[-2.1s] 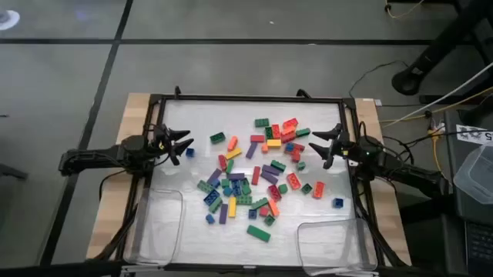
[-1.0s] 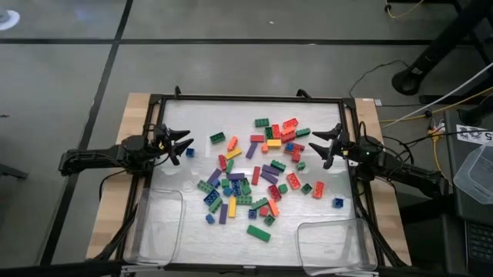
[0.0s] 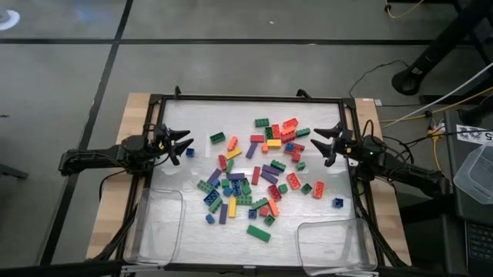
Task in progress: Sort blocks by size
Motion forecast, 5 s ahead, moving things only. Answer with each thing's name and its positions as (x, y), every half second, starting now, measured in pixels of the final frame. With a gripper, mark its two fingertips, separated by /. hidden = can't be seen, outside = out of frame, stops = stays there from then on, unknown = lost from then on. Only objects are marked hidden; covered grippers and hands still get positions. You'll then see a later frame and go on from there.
small blue brick: (289, 147) (289, 147) (289, 147) (289, 147) (289, 147) (289, 151) (290, 170) (305, 202) (327, 236) (332, 239) (319, 237)
robot's right gripper: (310, 140)/(313, 130) (297, 143)/(301, 134) (286, 149)/(290, 139) (287, 151)/(290, 142) (288, 151)/(290, 145) (287, 153)/(288, 146) (287, 174)/(286, 169) (308, 220)/(307, 214) (329, 245)/(329, 237) (331, 246)/(332, 238) (334, 249)/(338, 235)

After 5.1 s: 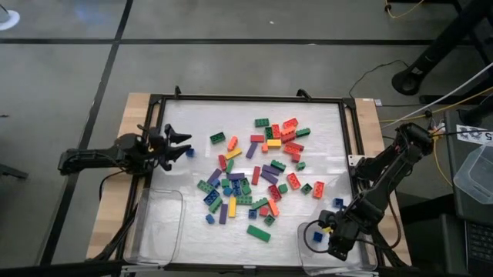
small blue brick: (215, 184) (215, 184) (215, 184) (215, 184) (215, 184) hidden hidden hidden hidden hidden (255, 184)
robot's left gripper: (192, 138)/(192, 147) (205, 142)/(205, 152) (214, 165)/(214, 175) (212, 177)/(215, 185) (213, 179)/(216, 187) (215, 178)/(218, 186) (216, 179)/(219, 187) (216, 182)/(217, 185) (219, 180)/(220, 183) (239, 178)/(239, 182) (256, 185)/(255, 188)
robot's right gripper: (334, 249)/(338, 235) (321, 244)/(325, 230) (303, 223)/(304, 206) (300, 219)/(302, 202) (293, 208)/(297, 192) (291, 204)/(295, 188) (291, 204)/(295, 188) (291, 204)/(295, 188) (291, 204)/(295, 188) (291, 204)/(295, 188) (284, 192)/(289, 176)

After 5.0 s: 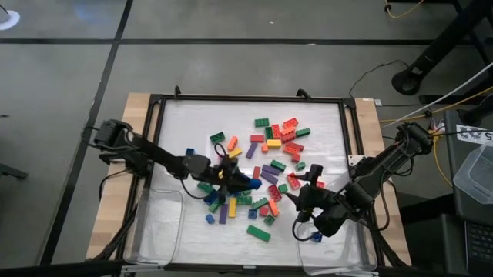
small blue brick: (255, 184) (260, 184) (266, 184) (269, 185) (269, 185) (269, 187) (285, 206) (304, 230) (313, 244) (304, 244) (303, 244)
robot's left gripper: (256, 185)/(255, 188) (269, 185)/(267, 189) (269, 185)/(267, 189) (269, 185)/(267, 189) (269, 185)/(267, 190) (270, 184)/(266, 194) (258, 168)/(256, 179) (241, 161)/(241, 171) (230, 151)/(232, 160) (197, 143)/(204, 149) (183, 149)/(192, 153)
robot's right gripper: (284, 192)/(289, 176) (274, 192)/(278, 175) (266, 193)/(270, 178) (264, 193)/(267, 177) (264, 189)/(267, 181) (264, 190)/(267, 181) (282, 209)/(284, 199) (309, 248)/(308, 237) (313, 251)/(314, 242) (317, 247)/(320, 232) (316, 246)/(320, 230)

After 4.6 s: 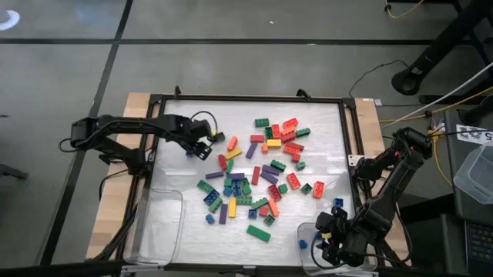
small blue brick: (190, 152) hidden hidden hidden hidden (237, 169) (238, 181) (238, 189) (237, 191) (238, 193) (243, 196)
robot's left gripper: (192, 144)/(200, 149) (183, 150)/(192, 154) (188, 150)/(196, 154) (190, 149)/(198, 152) (199, 153)/(203, 155) (234, 165)/(236, 167) (240, 187)/(238, 192) (241, 190)/(238, 195) (240, 194)/(237, 199) stops
robot's right gripper: (317, 246)/(321, 231) (316, 245)/(319, 230) (316, 245)/(319, 230) (315, 245)/(319, 230) (301, 229)/(304, 212) (285, 198)/(289, 182) (256, 197)/(253, 181) (242, 204)/(236, 189) (239, 199)/(235, 189) (237, 199)/(234, 192) (242, 199)/(239, 193)

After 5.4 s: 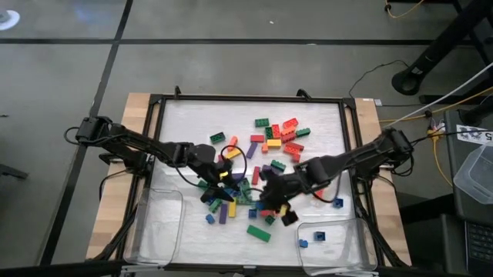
small blue brick: (260, 205) hidden hidden hidden hidden hidden hidden hidden hidden hidden (323, 248)
small blue brick: (227, 192) hidden hidden hidden (227, 192) hidden hidden (227, 192) (228, 191) (241, 198) (253, 207)
robot's left gripper: (239, 192)/(234, 201) (242, 185)/(237, 196) (242, 182)/(239, 193) (228, 185)/(226, 195) (233, 188)/(229, 199) (233, 185)/(230, 196) (227, 188)/(223, 198) (227, 187)/(225, 196) (228, 189)/(227, 194) (242, 196)/(241, 202) (254, 205)/(251, 212)
robot's right gripper: (265, 211)/(262, 205) (297, 238)/(297, 231) (317, 247)/(318, 239) (318, 248)/(321, 235) (315, 246)/(318, 232) (315, 247)/(317, 233) (315, 248)/(317, 234) (313, 251)/(315, 237) (305, 247)/(307, 232) (284, 220)/(285, 205) (268, 214)/(265, 201)

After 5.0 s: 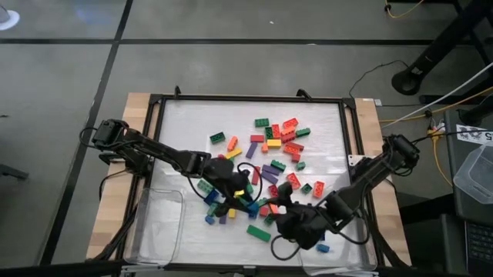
small blue brick: (253, 207) (255, 208) (256, 209) (261, 212) (283, 225) hidden hidden (310, 245) stops
robot's left gripper: (254, 205)/(251, 212) (257, 205)/(253, 212) (259, 205)/(255, 212) (258, 204)/(252, 214) (248, 203)/(242, 213) (242, 192)/(239, 203) (236, 182)/(234, 193) (243, 189)/(241, 200) (246, 194)/(244, 205) stops
robot's right gripper: (268, 214)/(265, 201) (260, 216)/(255, 203) (258, 214)/(255, 204) (260, 217)/(257, 208) (288, 231)/(285, 222) (312, 248)/(312, 238) (315, 248)/(317, 238) (314, 250)/(317, 236) (314, 250)/(317, 236) (312, 248)/(315, 235) (301, 234)/(302, 219)

